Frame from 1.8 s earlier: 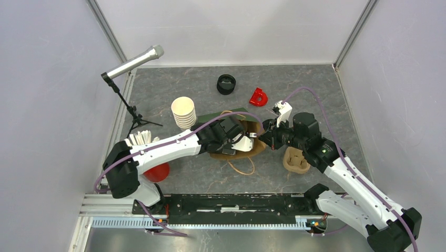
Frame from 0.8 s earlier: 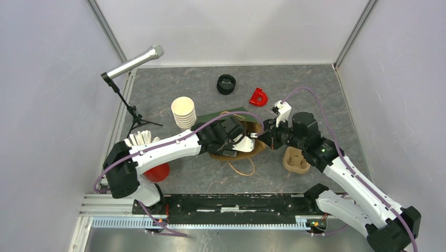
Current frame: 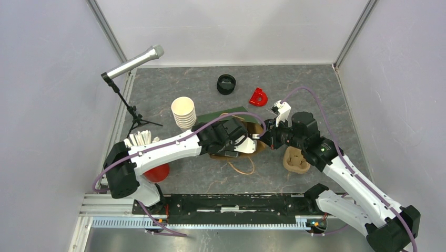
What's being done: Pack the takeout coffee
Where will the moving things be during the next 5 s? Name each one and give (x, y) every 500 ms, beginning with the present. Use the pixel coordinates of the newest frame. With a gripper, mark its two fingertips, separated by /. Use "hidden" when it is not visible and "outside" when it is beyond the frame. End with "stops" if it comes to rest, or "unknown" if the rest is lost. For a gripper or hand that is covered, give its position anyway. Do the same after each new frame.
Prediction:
green paper bag: (233, 132) (232, 132) (232, 132) (231, 131) (231, 131) (231, 131) (231, 129) (231, 128) (230, 127) stops
robot's left gripper: (221, 126)/(219, 144) (221, 129)/(220, 144) (223, 128)/(221, 145) (223, 133)/(222, 141) (219, 133)/(218, 136) (215, 132)/(215, 135) (215, 130)/(215, 133) (218, 125)/(218, 132) (219, 124)/(221, 133) (225, 124)/(228, 134) (224, 115)/(230, 126)
robot's right gripper: (258, 137)/(258, 137) (258, 137)/(258, 137) (257, 138)/(257, 138) (257, 138)/(257, 138) (257, 138)/(257, 138) (257, 138)/(257, 138) (257, 138)/(257, 138) (256, 136)/(256, 136) (254, 131)/(254, 131) (254, 126)/(254, 126) (256, 125)/(256, 125)

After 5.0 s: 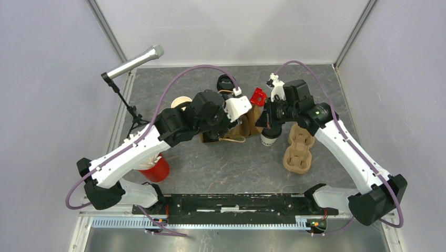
green paper bag: (229, 124) (229, 122) (229, 119) (228, 116) stops
robot's left gripper: (224, 113)/(231, 124) (217, 99)/(228, 111) (208, 92)/(222, 104) (201, 91)/(217, 104) (199, 90)/(217, 104) (199, 93)/(220, 107) (190, 97)/(212, 108) (176, 92)/(198, 96) (169, 94)/(191, 95) stops
robot's right gripper: (256, 124)/(256, 124) (254, 122)/(255, 122) (251, 116)/(253, 116) (249, 112)/(254, 112) (245, 101)/(256, 101) (261, 93)/(280, 86) (271, 120)/(291, 115) (265, 129)/(283, 123) stops

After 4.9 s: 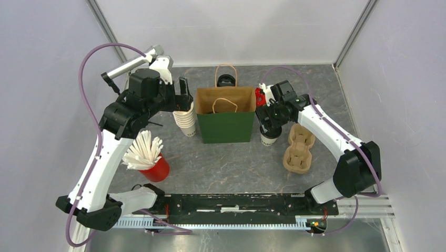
white coffee cup with black lid: (270, 132) (270, 132) (272, 133) (274, 132) (276, 122) (279, 96) (266, 85) (247, 91) (244, 94) (240, 104) (237, 113)
robot's left gripper: (169, 96)/(191, 98) (170, 99)/(192, 100) (171, 99)/(190, 99) (183, 99)/(198, 99) (189, 99)/(200, 99) (194, 100)/(199, 100) (201, 102)/(202, 102) (210, 99)/(211, 99) (203, 98)/(213, 99) (198, 101)/(209, 101) (198, 103)/(209, 103)
robot's right gripper: (263, 130)/(280, 122) (263, 130)/(280, 123) (264, 130)/(279, 123) (268, 131)/(283, 124) (270, 123)/(286, 117) (274, 98)/(293, 91) (273, 84)/(292, 75) (248, 95)/(264, 82) (245, 99)/(258, 84) (241, 109)/(252, 93) (237, 118)/(248, 101)

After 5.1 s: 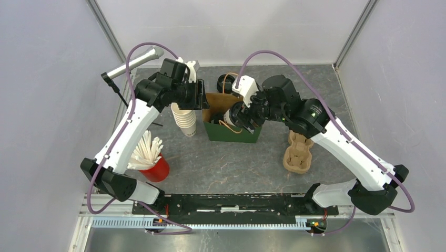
green paper bag: (233, 118) (233, 122) (232, 126) (233, 129) (235, 131) (236, 134) (238, 136) stops
white coffee cup with black lid: (236, 115) (235, 125) (237, 129) hidden hidden hidden hidden hidden hidden hidden hidden
robot's left gripper: (199, 107)/(209, 107) (200, 116)/(207, 116) (203, 125)/(205, 126) (205, 129)/(205, 129) (209, 125)/(209, 126) (210, 122)/(215, 124) (202, 130)/(211, 133) (206, 132)/(210, 133) (213, 139)/(214, 140) stops
robot's right gripper: (237, 122)/(247, 104) (236, 132)/(245, 113) (236, 141)/(243, 122) (236, 138)/(241, 118) (239, 145)/(240, 125) (241, 152)/(242, 132) (242, 152)/(243, 132) (247, 150)/(248, 130) (253, 152)/(253, 133) (252, 153)/(251, 134) (255, 146)/(254, 127)

